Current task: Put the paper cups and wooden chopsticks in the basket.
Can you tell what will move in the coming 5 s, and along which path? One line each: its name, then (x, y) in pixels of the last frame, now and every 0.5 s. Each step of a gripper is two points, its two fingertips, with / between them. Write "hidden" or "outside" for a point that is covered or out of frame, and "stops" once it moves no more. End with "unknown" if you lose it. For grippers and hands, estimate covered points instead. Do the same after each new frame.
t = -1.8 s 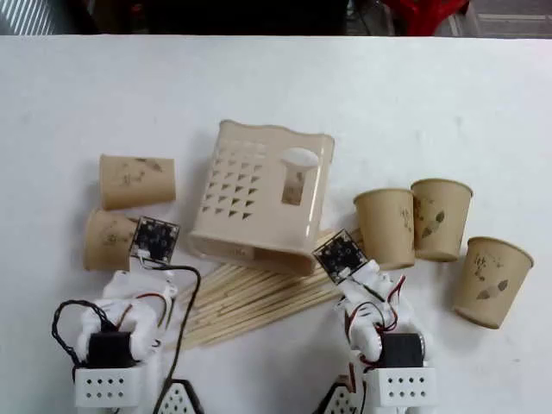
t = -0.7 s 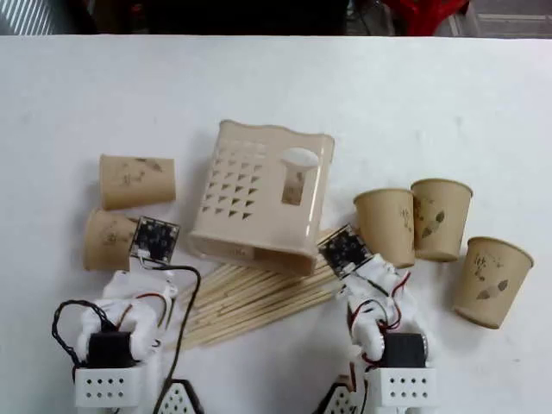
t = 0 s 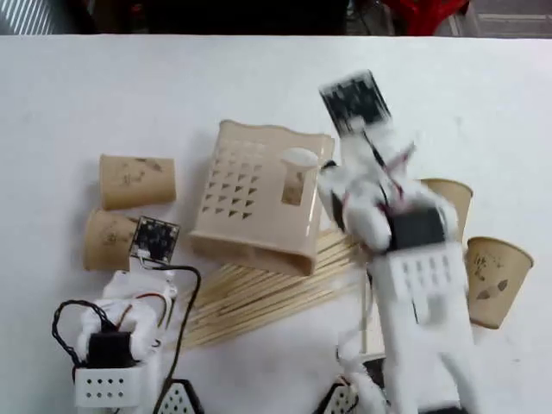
beige plastic basket: (263, 198) (262, 198) (262, 198) (264, 187) (256, 133) (266, 135) (276, 137) (269, 130) (261, 113) (256, 104) (256, 104)
left gripper: (141, 262)/(149, 264) (141, 262)/(149, 264) (141, 262)/(149, 264) (141, 262)/(149, 264) (138, 258)/(147, 259) (126, 235)/(134, 237) (114, 212)/(122, 214) (163, 180)/(214, 198) (200, 156)/(255, 176) (200, 152)/(249, 169) (200, 153)/(246, 169)
right gripper: (357, 157)/(326, 165) (337, 155)/(307, 163) (321, 154)/(293, 162) (320, 146)/(300, 152) (327, 102)/(305, 105) (332, 96)/(309, 100) (336, 91)/(314, 95) (331, 86)/(309, 90) (323, 82)/(302, 86) (321, 86)/(299, 91) (322, 96)/(301, 101)

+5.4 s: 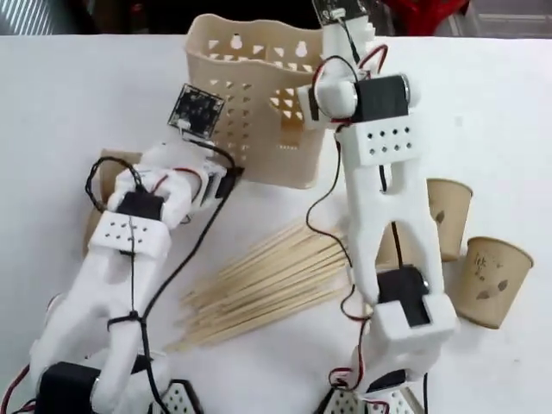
beige plastic basket: (256, 103) (263, 122) (258, 146) (249, 169) (245, 175) (250, 175) (257, 170) (259, 172) (258, 159) (257, 146) (256, 135)
left gripper: (200, 154)/(244, 169) (199, 155)/(241, 171) (197, 169)/(240, 185) (158, 160)/(206, 166) (148, 145)/(192, 145) (182, 150)/(208, 155) (193, 147)/(212, 150) (194, 147)/(211, 150) (191, 134)/(208, 137) (189, 122)/(205, 125) (181, 114)/(197, 117)
right gripper: (323, 103)/(302, 109) (329, 145)/(306, 151) (322, 169)/(299, 177) (314, 166)/(293, 176) (310, 171)/(289, 181) (315, 179)/(289, 189) (327, 186)/(295, 193) (334, 190)/(298, 196) (338, 201)/(307, 207) (342, 211)/(316, 218) (360, 219)/(340, 225)

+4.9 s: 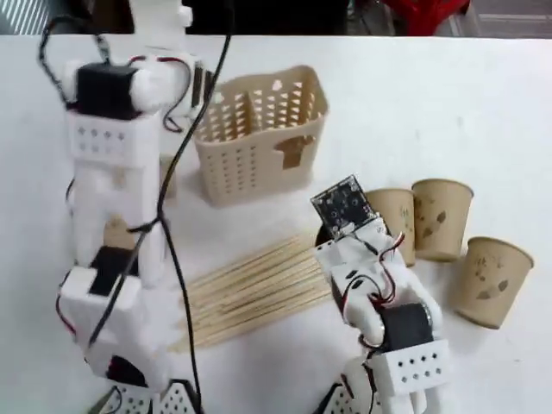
brown paper cup: (492, 282) hidden hidden hidden (495, 282) (523, 267) (468, 166) (394, 105) (345, 105) (297, 105) (287, 106)
left gripper: (186, 112)/(202, 115) (159, 123)/(179, 128) (153, 161)/(170, 165) (147, 199)/(161, 202) (142, 229)/(154, 232) (142, 229)/(154, 232) (142, 228)/(154, 230) (140, 226)/(152, 229) (138, 225)/(151, 227) (137, 224)/(149, 226) (97, 210)/(111, 210)
right gripper: (345, 220)/(323, 227) (422, 215)/(407, 219) (454, 230)/(432, 229) (485, 245)/(457, 239) (513, 259)/(479, 249) (538, 250)/(505, 236) (486, 158)/(446, 162) (412, 101)/(368, 117) (362, 97)/(319, 113) (312, 94)/(271, 109) (335, 129)/(303, 141)

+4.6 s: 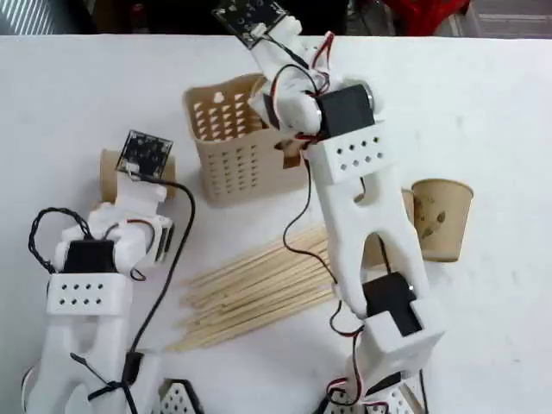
brown paper cup: (128, 235) (128, 235) (128, 235) (131, 233) (138, 230) (141, 201) (86, 148) (195, 72) (249, 72) (258, 86) (260, 92)
brown paper cup: (137, 177) (137, 177) (137, 177) (140, 175) (146, 169) (153, 139) (154, 132) hidden (154, 132) stops
left gripper: (136, 224)/(148, 226) (88, 207)/(101, 207) (71, 195)/(88, 215) (99, 193)/(116, 247) (123, 191)/(132, 254) (125, 176)/(120, 224) (78, 129)/(81, 174) (175, 90)/(195, 124) (226, 81)/(248, 115) (232, 89)/(255, 122) (232, 94)/(252, 121)
right gripper: (302, 93)/(261, 109) (343, 138)/(314, 149) (374, 187)/(352, 195) (383, 225)/(362, 232) (380, 236)/(361, 242) (375, 241)/(358, 248) (362, 250)/(347, 256) stops

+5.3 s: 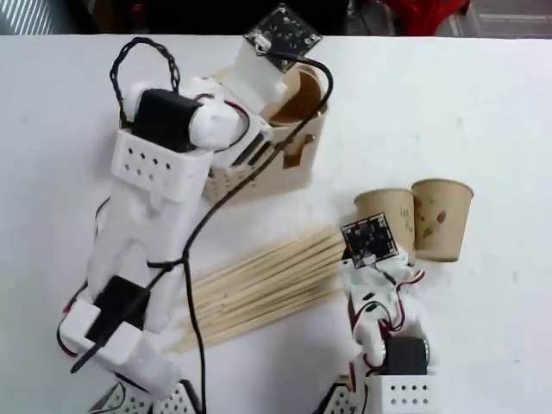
brown paper cup: (262, 90) (268, 88) (285, 96) stops
brown paper cup: (154, 132) hidden hidden (154, 132) (154, 132) (154, 132) (154, 133) (154, 134) (149, 128) (132, 104) (150, 82)
left gripper: (233, 93)/(249, 112) (235, 86)/(247, 100) (238, 84)/(248, 95) (146, 90)/(181, 98) (110, 116)/(148, 130) (118, 120)/(151, 137) (129, 118)/(160, 149) (140, 115)/(170, 162) (144, 114)/(166, 162) (130, 102)/(144, 139) (142, 87)/(157, 121)

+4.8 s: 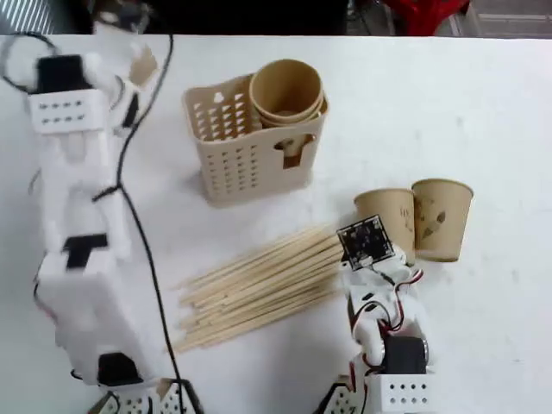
brown paper cup: (286, 106) (286, 106) (286, 106) (286, 106) (286, 106) (286, 106) (286, 106) (286, 106) (286, 106) (286, 106) (285, 119)
brown paper cup: (286, 97) (286, 97) (286, 97) (286, 97) (286, 97) (286, 97) (286, 97) (286, 97) (286, 97) (286, 97) (285, 111)
brown paper cup: (119, 81) (196, 83) (256, 83) (250, 77) (264, 75) (283, 81) (287, 90) (287, 91) (286, 91) (286, 91) (286, 105)
left gripper: (116, 86)/(129, 120) (181, 88)/(199, 122) (229, 87)/(252, 120) (220, 75)/(244, 107) (238, 74)/(260, 102) (264, 81)/(283, 102) (269, 85)/(286, 100) (221, 88)/(241, 97) (150, 97)/(181, 102) (168, 112)/(205, 121) (189, 122)/(216, 129)

